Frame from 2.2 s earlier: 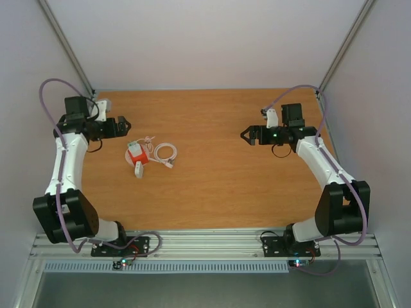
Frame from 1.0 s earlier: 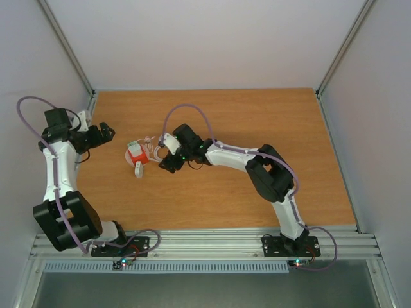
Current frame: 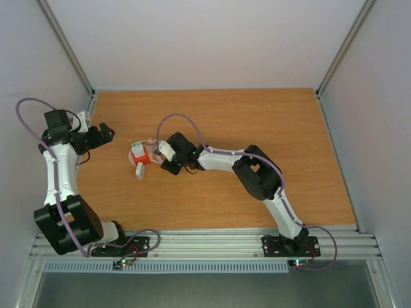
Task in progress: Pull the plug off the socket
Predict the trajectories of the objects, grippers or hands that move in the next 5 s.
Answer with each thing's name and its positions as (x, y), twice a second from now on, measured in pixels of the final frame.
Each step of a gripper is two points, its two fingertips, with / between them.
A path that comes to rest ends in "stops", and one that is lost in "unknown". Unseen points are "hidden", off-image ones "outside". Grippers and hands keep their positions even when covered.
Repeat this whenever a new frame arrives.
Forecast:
white flat plug adapter: (140, 170) (167, 175) (187, 175) (192, 175) (193, 175) (193, 175) (193, 176) (194, 175) stops
white charger with thin cable: (138, 151) (167, 155) (192, 155) (199, 156) (200, 157) (200, 157) (200, 157) (202, 157) (205, 156) stops
red cube socket: (141, 157) (168, 161) (192, 162) (199, 163) (200, 164) (200, 164) (200, 164) (202, 164) (205, 162) stops
round socket base with coiled cord: (149, 155) (176, 160) (200, 162) (208, 165) (210, 166) (211, 167) (211, 167) (214, 168) (220, 168) stops
small green plug: (136, 145) (164, 149) (190, 149) (201, 150) (202, 150) (202, 150) (203, 151) (205, 151) (210, 150) stops
robot's left gripper: (94, 141)/(114, 132) (100, 139)/(119, 133) (133, 150)/(148, 149) (163, 161)/(174, 161) (175, 162)/(182, 162) (187, 151)/(191, 151) (185, 152)/(189, 152) (186, 165)/(190, 165) (196, 152)/(199, 152) (188, 152)/(195, 153) (167, 143)/(181, 146)
robot's right gripper: (164, 167)/(165, 159) (190, 173)/(192, 165) (213, 176)/(217, 169) (217, 187)/(222, 177) (225, 183)/(233, 168) (222, 178)/(230, 160) (220, 177)/(228, 157) (218, 177)/(225, 155) (216, 172)/(220, 149) (213, 168)/(216, 145) (211, 169)/(212, 150)

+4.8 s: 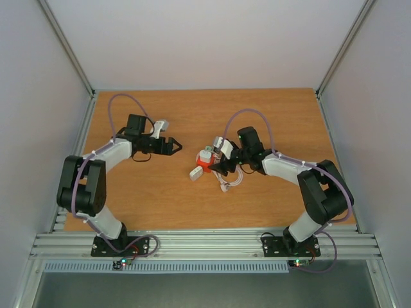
white flat plug adapter: (196, 173) (196, 173) (195, 169) (195, 163) (195, 162) (195, 161) (194, 162) (192, 162) (187, 174) (188, 176) (186, 177)
white charger with thin cable: (205, 156) (205, 155) (205, 152) (207, 148) (207, 147) (207, 146) (206, 147) (205, 147) (208, 143) stops
red cube socket: (205, 162) (205, 162) (205, 159) (206, 155) (207, 155) (207, 154) (206, 154) (204, 155) (208, 150) stops
small green plug: (210, 150) (210, 150) (209, 148) hidden hidden hidden hidden hidden hidden (218, 140) (218, 140)
robot's left gripper: (169, 145)/(182, 147) (162, 145)/(178, 150) (161, 148)/(176, 158) (179, 157)/(188, 171) (191, 153)/(197, 165) (192, 157)/(195, 163) (192, 160)/(194, 163) (189, 161)/(190, 165) (184, 173)/(185, 176) (185, 174)/(186, 178) (182, 176)/(183, 180)
robot's right gripper: (211, 169)/(212, 148) (209, 169)/(210, 153) (208, 165)/(210, 151) (209, 161)/(213, 147) (210, 160)/(214, 147) (210, 159)/(214, 146) (210, 159)/(214, 146) (207, 160)/(212, 147) (210, 156)/(216, 143) (213, 165)/(221, 145) (220, 167)/(229, 145)

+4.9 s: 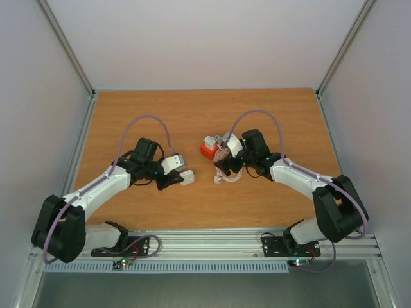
white flat plug adapter: (186, 178) (187, 176) (193, 168) (195, 168) (197, 170) (194, 168) (194, 162) (195, 162) (197, 163) (196, 163) (184, 157)
robot's left gripper: (183, 176)/(184, 179) (182, 174)/(183, 178) (188, 165)/(188, 169) (190, 166)/(190, 170) (191, 167)/(192, 171) (188, 166)/(189, 171) (188, 160)/(189, 165) (190, 159)/(190, 164) (190, 160)/(191, 164) (191, 160)/(191, 164) (179, 156)/(180, 159)
robot's right gripper: (218, 167)/(226, 145) (223, 167)/(232, 145) (213, 160)/(220, 136) (208, 164)/(213, 139) (203, 167)/(208, 142) (215, 174)/(216, 148) (212, 184)/(207, 157) (205, 183)/(199, 158) (201, 183)/(196, 161) (197, 184)/(191, 156) (202, 156)/(203, 128)

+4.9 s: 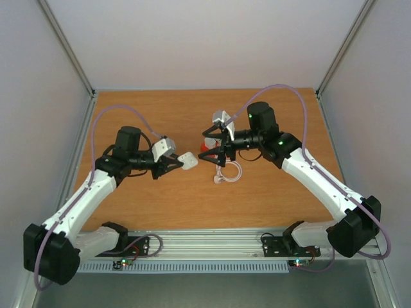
white flat plug adapter: (187, 161) (154, 127) (133, 120) (126, 119) (127, 120) (127, 121) hidden (127, 121) stops
robot's left gripper: (182, 159)/(183, 163) (150, 128)/(152, 128) (123, 119)/(125, 119) (123, 121)/(125, 120) (118, 121)/(126, 116) (108, 120)/(122, 115) (114, 108)/(133, 113) (164, 125)/(178, 137) (193, 137)/(205, 149) (203, 139)/(215, 148) (208, 139)/(215, 144)
robot's right gripper: (201, 159)/(201, 132) (206, 146)/(212, 121) (206, 147)/(212, 123) (208, 149)/(214, 125) (208, 148)/(215, 125) (211, 146)/(218, 123) (216, 147)/(225, 128) (225, 146)/(235, 129) (233, 141)/(243, 127) stops

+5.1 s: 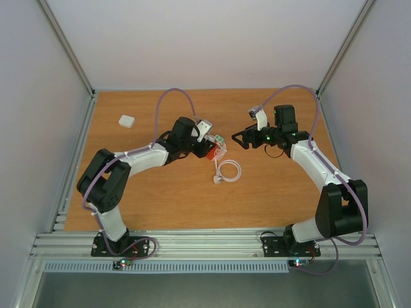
white charger with thin cable: (209, 141) (205, 146) (202, 151) (205, 152) (205, 152) (205, 152) (204, 151) (203, 150) (203, 148) (187, 136) (165, 127)
red cube socket: (209, 150) (206, 153) (204, 159) stops
round socket base with coiled cord: (222, 161) (218, 165) (211, 174) stops
small green plug: (218, 140) (217, 145) (216, 155) stops
robot's left gripper: (208, 138)/(215, 145) (205, 143)/(210, 151) (204, 149)/(206, 158) (207, 149)/(209, 159) (207, 149)/(210, 159) (208, 149)/(210, 158) (207, 149)/(210, 158) (205, 149)/(208, 157) (206, 144)/(208, 154) (188, 127)/(193, 135) (157, 122)/(164, 127)
robot's right gripper: (234, 140)/(245, 126) (233, 144)/(243, 129) (230, 148)/(238, 135) (218, 153)/(227, 144) (214, 159)/(225, 149) stops

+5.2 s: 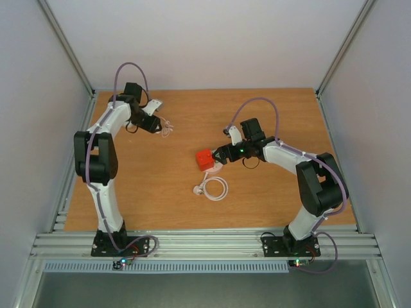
red cube socket: (205, 160) (205, 160) (205, 160) (205, 160) (205, 160) (205, 160) (205, 160) (204, 161) (200, 165) (196, 171) (195, 171)
round socket base with coiled cord: (212, 176) (212, 176) (212, 176) (212, 176) (212, 176) (212, 176) (212, 176) (211, 177) (207, 182) (202, 189) (200, 189)
small green plug: (216, 156) (216, 156) (216, 156) (216, 156) (216, 156) (216, 156) (216, 156) (216, 157) (212, 161) (209, 167) (208, 167)
robot's left gripper: (154, 125)/(161, 129) (149, 128)/(157, 131) (145, 126)/(154, 129) (144, 122)/(158, 128) (146, 109)/(163, 120) (151, 105)/(166, 118) (152, 110)/(168, 123) (161, 122)/(172, 138) (186, 150)/(190, 171) (194, 157)/(196, 177) (195, 163)/(196, 176)
robot's right gripper: (215, 160)/(226, 147) (216, 159)/(227, 146) (218, 157)/(229, 143) (224, 161)/(230, 143) (224, 163)/(222, 142) (223, 162)/(217, 143) (219, 162)/(213, 147) (217, 161)/(213, 152) (213, 168)/(210, 158) (209, 174)/(207, 164) (208, 174)/(205, 164)

